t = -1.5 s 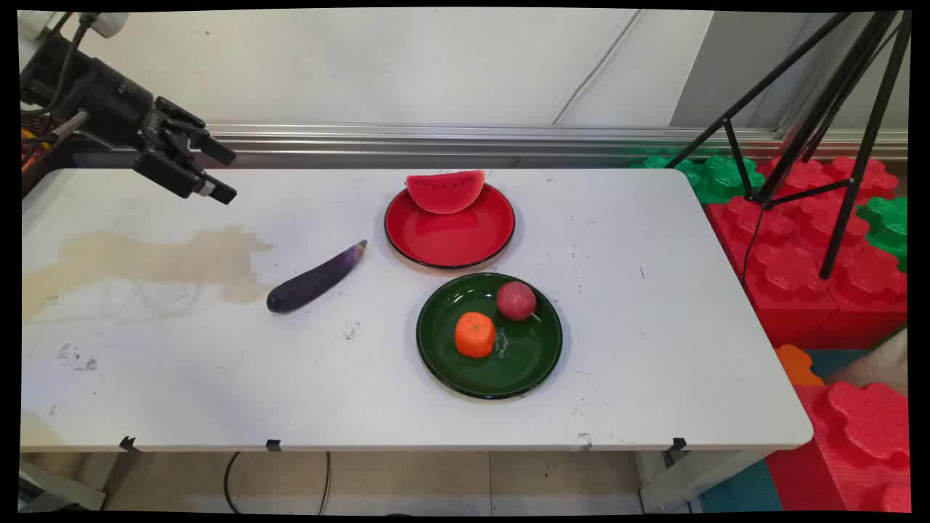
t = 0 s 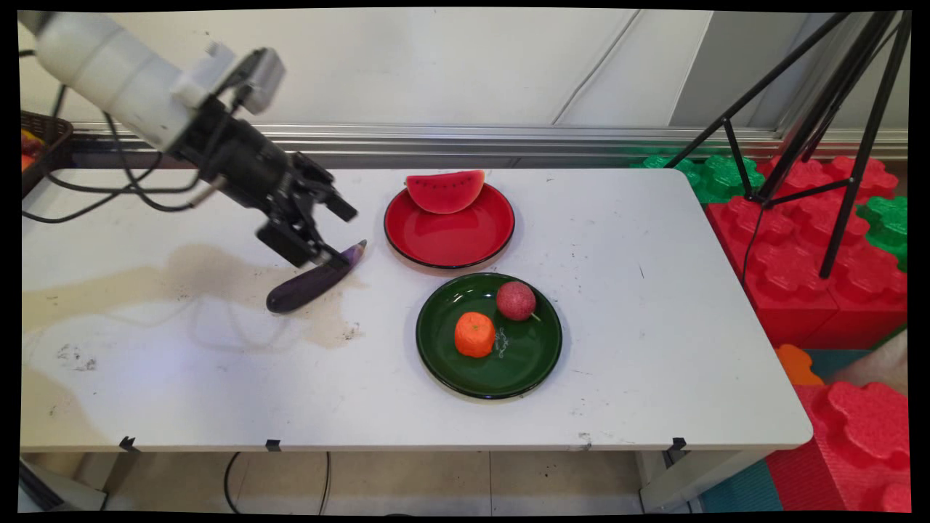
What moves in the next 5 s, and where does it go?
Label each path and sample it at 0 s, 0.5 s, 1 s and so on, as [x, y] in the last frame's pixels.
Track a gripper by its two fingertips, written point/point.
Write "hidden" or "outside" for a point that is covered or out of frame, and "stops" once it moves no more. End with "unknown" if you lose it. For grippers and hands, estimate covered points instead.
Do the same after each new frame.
orange fruit: [475, 334] [475, 334] [475, 334] [475, 334] [475, 334] [475, 334] [476, 334] [478, 330] [474, 324] [463, 306] [442, 285]
black robot gripper: [346, 264]/[355, 215] [391, 296]/[398, 245] [426, 323]/[431, 274] [446, 344]/[452, 295] [457, 352]/[464, 306] [467, 354]/[472, 311] [476, 353]/[478, 314] [479, 349]/[478, 316] [475, 343]/[474, 308] [466, 325]/[465, 290] [445, 305]/[445, 269]

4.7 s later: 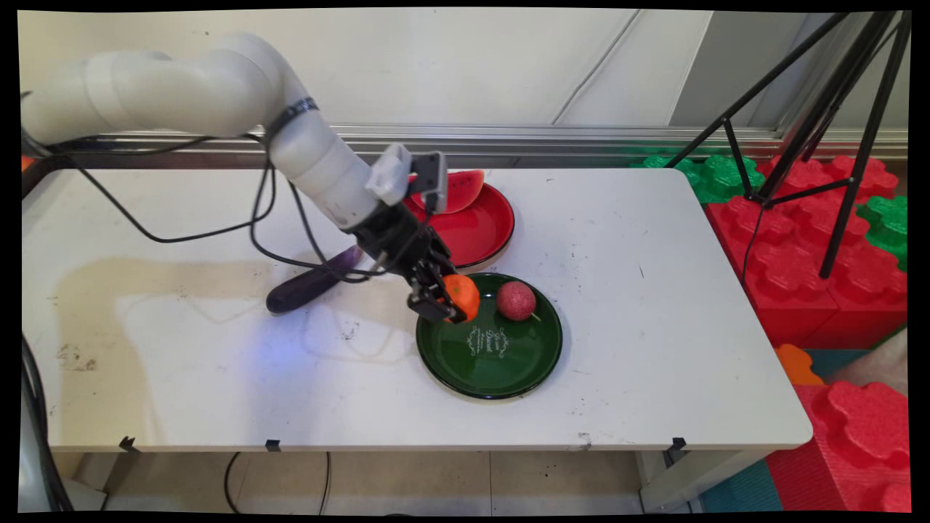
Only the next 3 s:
orange fruit: [458, 298] [427, 275] [388, 269] [355, 274] [348, 289] [356, 297] [360, 302]
black robot gripper: [462, 317]/[461, 282] [430, 296]/[430, 259] [391, 287]/[391, 251] [358, 293]/[358, 257] [354, 308]/[351, 273] [360, 315]/[358, 281] [365, 318]/[362, 286]

